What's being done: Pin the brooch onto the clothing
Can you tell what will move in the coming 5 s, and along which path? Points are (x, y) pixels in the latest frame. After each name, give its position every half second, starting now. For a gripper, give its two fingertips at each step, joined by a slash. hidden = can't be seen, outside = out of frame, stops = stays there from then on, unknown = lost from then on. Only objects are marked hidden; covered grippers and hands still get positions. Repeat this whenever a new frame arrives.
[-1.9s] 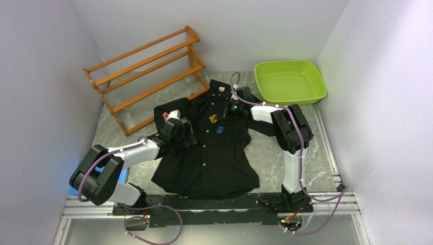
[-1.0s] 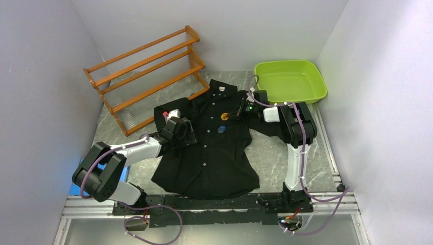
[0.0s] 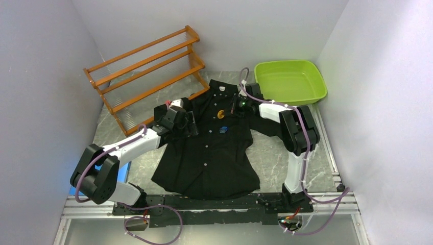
orange round brooch: (221, 114) (216, 120) (226, 119) (230, 116) hidden hidden hidden hidden (235, 111) (232, 113) (229, 114)
blue round brooch: (223, 129) (223, 129) (225, 129) (229, 128) (235, 126) (237, 124) (237, 124) (235, 122) (231, 121) (230, 123) (228, 125)
robot's left gripper: (181, 134)/(197, 130) (183, 140)/(198, 137) (183, 138)/(198, 134) (181, 139)/(196, 135) (190, 126)/(204, 122) (208, 119)/(218, 114) (219, 126)/(229, 123) (218, 130)/(218, 130) (212, 127)/(212, 127) (200, 122)/(213, 119) (212, 114)/(221, 109)
robot's right gripper: (223, 115)/(223, 115) (218, 120)/(218, 120) (229, 120)/(229, 120) (236, 114)/(236, 114) (235, 111)/(236, 111) (241, 110)/(241, 110) (239, 109)/(240, 109) (240, 110)/(240, 110) (238, 110)/(238, 110) (235, 109)/(235, 109) (232, 115)/(233, 114)

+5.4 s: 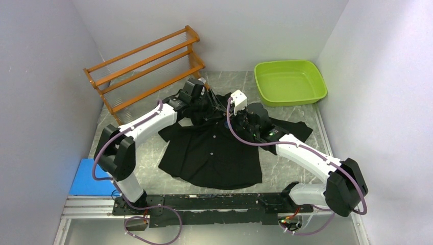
orange round brooch: (225, 114) hidden hidden (225, 117) (226, 115) (227, 113) (227, 114) (226, 116) (226, 118) (225, 120) (224, 123)
robot's left gripper: (221, 116)/(227, 112) (229, 114)/(229, 114) (229, 112)/(229, 112) (225, 117)/(225, 117) (226, 113)/(226, 113) (227, 112)/(227, 112) (227, 113)/(227, 113) (225, 116)/(225, 116) (224, 118)/(224, 118) (224, 120)/(224, 120) (223, 121)/(223, 121)
robot's right gripper: (230, 116)/(230, 116) (229, 117)/(229, 117) (220, 122)/(234, 110) (234, 118)/(243, 111) (233, 121)/(238, 117) (232, 117)/(234, 115) (231, 117)/(233, 116) (231, 120)/(239, 109) (227, 117)/(229, 111) (227, 119)/(229, 109) (225, 118)/(225, 113)

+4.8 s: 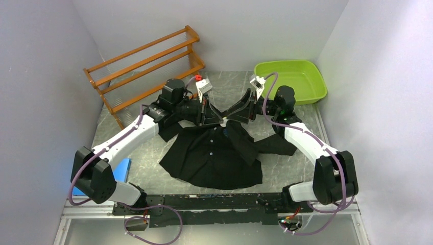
robot's left gripper: (223, 121)/(223, 121) (222, 121)/(222, 121) (213, 113)/(220, 123) (222, 116)/(225, 121) (223, 117)/(224, 120) (223, 119)/(223, 119) (222, 124)/(222, 124) stops
robot's right gripper: (227, 116)/(227, 110) (222, 118)/(222, 118) (223, 116)/(223, 115) (223, 111)/(223, 110) (224, 110)/(224, 110) (224, 113)/(224, 107) (230, 122)/(231, 109) (224, 124)/(223, 117) stops

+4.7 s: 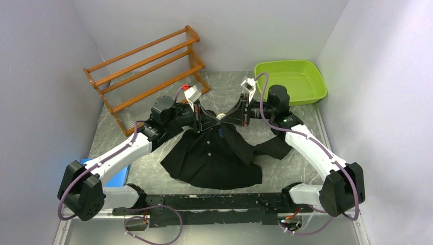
orange round brooch: (221, 116) (221, 118) (222, 119) (223, 118) (221, 121) (222, 126) (222, 126) (222, 126) (221, 126) (220, 125) (218, 122)
robot's left gripper: (221, 122)/(221, 122) (221, 123)/(221, 123) (221, 123)/(221, 123) (222, 122)/(222, 122) (220, 126)/(220, 126) (220, 131)/(220, 131) (221, 131)/(221, 131) (221, 131)/(221, 131) (221, 131)/(221, 131) (220, 131)/(220, 131) (218, 128)/(218, 128)
robot's right gripper: (221, 119)/(221, 118) (222, 119)/(222, 118) (224, 119)/(224, 118) (225, 118)/(225, 117) (230, 117)/(232, 106) (228, 133)/(227, 116) (222, 136)/(220, 120) (222, 135)/(220, 124) (223, 130)/(223, 125) (221, 128)/(221, 125) (218, 124)/(219, 122)

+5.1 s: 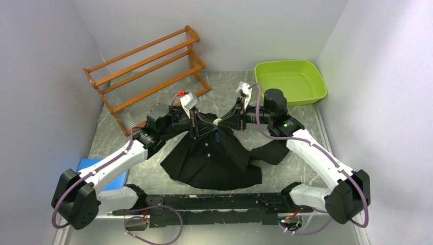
robot's right gripper: (218, 122)/(219, 120) (219, 122)/(220, 121) (222, 120)/(222, 118) (223, 120)/(227, 107) (225, 131)/(228, 115) (223, 131)/(222, 121) (220, 126)/(220, 125) stops

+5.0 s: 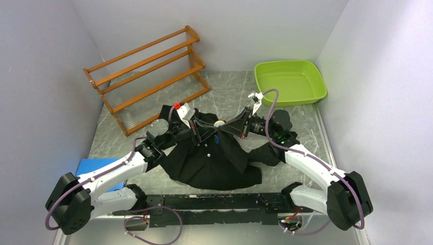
orange round brooch: (219, 123) (220, 125) (222, 124) (224, 124) (224, 124) (223, 129) (222, 131) (215, 132) (213, 142) (213, 154) (212, 165)
blue round brooch: (216, 139) (217, 141) (219, 140) (220, 139) (221, 140) (220, 144) (219, 146) (215, 147) (212, 154) (210, 164) (209, 173)
robot's left gripper: (218, 128)/(218, 128) (218, 129)/(218, 129) (220, 127)/(220, 127) (221, 127)/(221, 127) (222, 128)/(222, 128) (221, 134)/(221, 134) (221, 135)/(221, 135) (200, 121)/(214, 128) (178, 113)/(193, 109) (182, 120)/(186, 119) (170, 122)/(170, 122)
robot's right gripper: (220, 125)/(221, 125) (221, 126)/(222, 126) (223, 125)/(223, 124) (225, 125)/(225, 124) (226, 125)/(226, 124) (230, 123)/(231, 114) (227, 129)/(232, 114) (237, 129)/(250, 128) (238, 143)/(253, 147) (233, 139)/(238, 140) (230, 124)/(230, 124)

